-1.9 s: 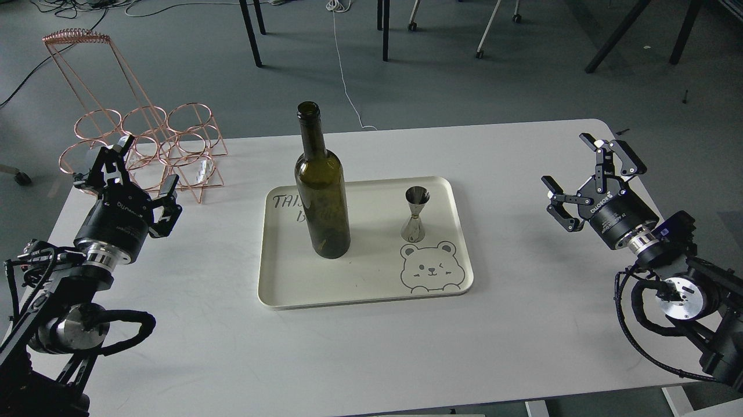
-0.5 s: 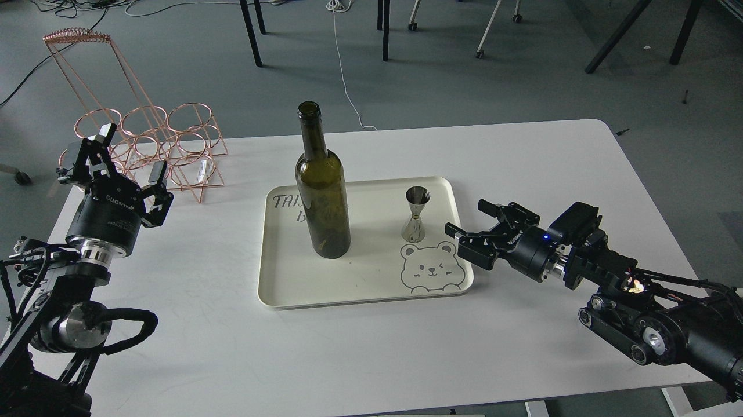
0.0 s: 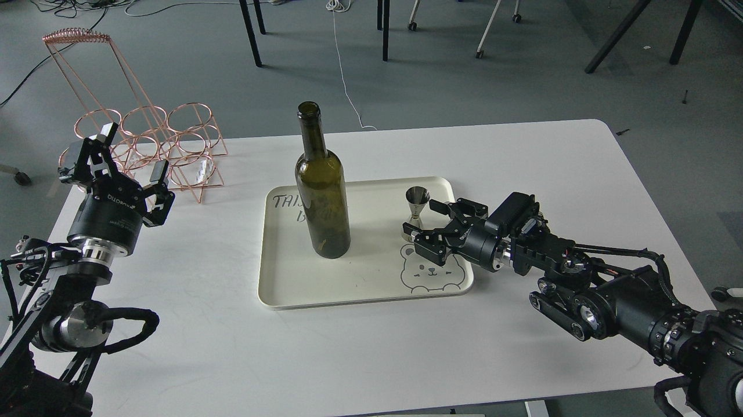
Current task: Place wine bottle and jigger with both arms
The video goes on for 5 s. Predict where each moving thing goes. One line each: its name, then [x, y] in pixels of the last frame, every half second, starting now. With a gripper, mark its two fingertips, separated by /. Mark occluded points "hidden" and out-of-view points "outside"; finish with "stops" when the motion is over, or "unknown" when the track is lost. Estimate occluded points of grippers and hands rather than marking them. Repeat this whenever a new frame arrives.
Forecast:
steel jigger: [416, 214] [416, 214] [417, 207] [486, 170] [556, 149] [575, 180] [580, 200] [578, 206] stops
robot's right gripper: [406, 225]/[429, 205] [398, 212]/[414, 198] [402, 204]/[406, 200] [419, 151]/[425, 147] [546, 135]/[552, 133] [572, 174]/[579, 174] [571, 186]/[578, 186] [563, 195]/[580, 196] [555, 194]/[589, 195] [555, 209]/[590, 205] [600, 210]/[636, 204]

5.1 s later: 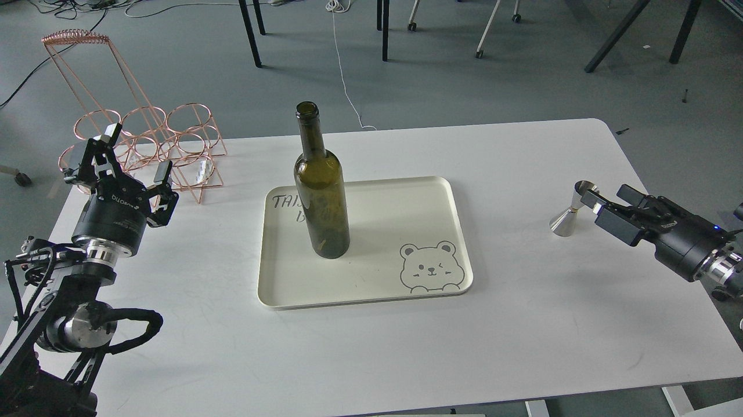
dark green wine bottle: [323, 192] [323, 192] [323, 192] [323, 192] [323, 192] [323, 192] [323, 192] [325, 189] [273, 89] [146, 66] [151, 60]
robot's left gripper: [106, 127]/[157, 159] [102, 122]/[154, 155] [93, 72]/[132, 108] [244, 139]/[210, 108] [304, 159]/[273, 122] [340, 154]/[312, 123] [336, 140]/[325, 128] [336, 129]/[333, 125] outside outside outside
robot's right gripper: [584, 191]/[616, 187] [563, 10]/[546, 57] [536, 65]/[496, 109] [526, 97]/[491, 139] [527, 104]/[493, 147] [528, 113]/[495, 155] [526, 118]/[494, 160] [519, 123]/[489, 165] [519, 123]/[489, 165] [517, 127]/[487, 168] [517, 131]/[487, 172]

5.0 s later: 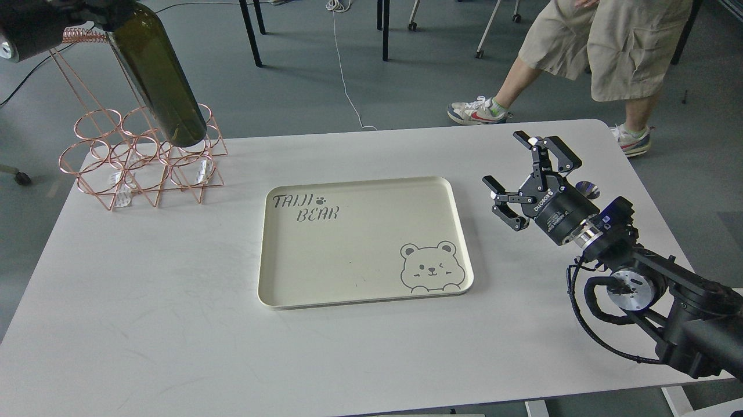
dark green wine bottle: [151, 59] [157, 74] [156, 80] [154, 82] [153, 85] [160, 92] [170, 107] [175, 120] [176, 122] [178, 125] [179, 127]
robot's left gripper: outside outside [137, 1]/outside [137, 6]/[131, 4] [133, 6]/[126, 4] [147, 12]/[140, 10] [165, 40]/[156, 37] [175, 61]/[156, 56] [180, 67]/[143, 58] [172, 67]/[169, 67] [172, 70]/[170, 69]

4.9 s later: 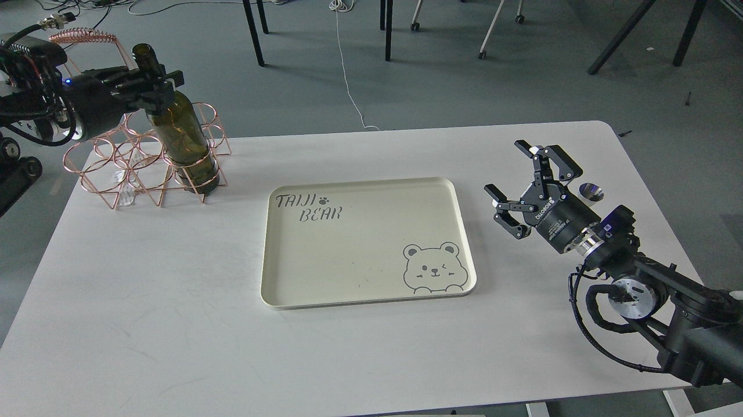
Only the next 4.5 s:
steel jigger: [578, 211] [579, 212] [585, 220] [594, 232] stops
robot's left gripper: [172, 70]/[171, 69] [189, 75]/[151, 65] [193, 71]/[154, 61] [181, 69]/[178, 68] [193, 73]/[156, 63] [190, 68]/[149, 58] [171, 53]/[128, 43] outside outside outside/[182, 12]
robot's right gripper: [518, 140]/[489, 180] [518, 140]/[489, 180] [518, 142]/[489, 182] [519, 142]/[489, 182] [518, 141]/[488, 182] [518, 142]/[489, 182] [518, 141]/[489, 182] [518, 141]/[488, 182] [519, 121]/[486, 163] [562, 89]/[520, 133]

